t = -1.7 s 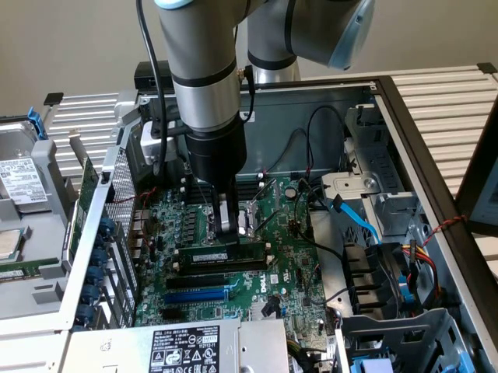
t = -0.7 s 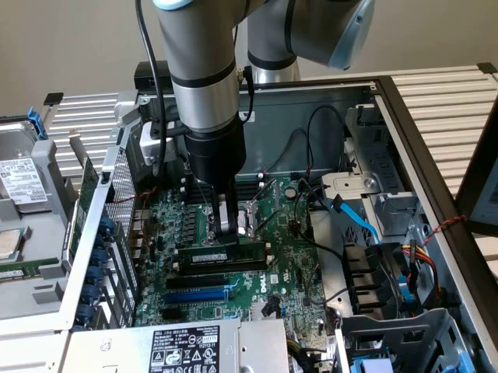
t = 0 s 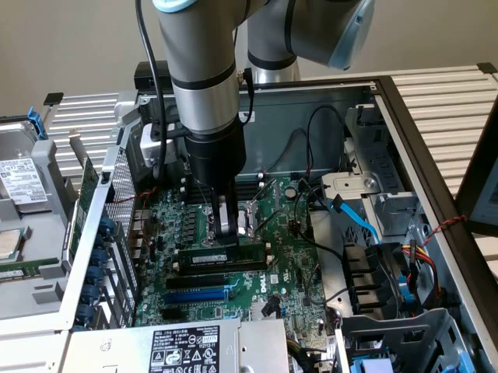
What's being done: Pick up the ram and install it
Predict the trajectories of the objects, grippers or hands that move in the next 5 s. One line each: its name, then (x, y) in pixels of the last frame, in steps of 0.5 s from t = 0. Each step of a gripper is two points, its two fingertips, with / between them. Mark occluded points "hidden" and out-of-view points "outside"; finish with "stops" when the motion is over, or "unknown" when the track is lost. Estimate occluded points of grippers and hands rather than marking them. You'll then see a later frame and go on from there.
black two-finger gripper: (232, 259)/(231, 254) (231, 260)/(230, 256) (229, 260)/(228, 255) (226, 256)/(225, 252) (224, 255)/(224, 250) (223, 254)/(223, 249) (222, 252)/(222, 248) (220, 251)/(220, 247) (221, 249)/(221, 244) stops

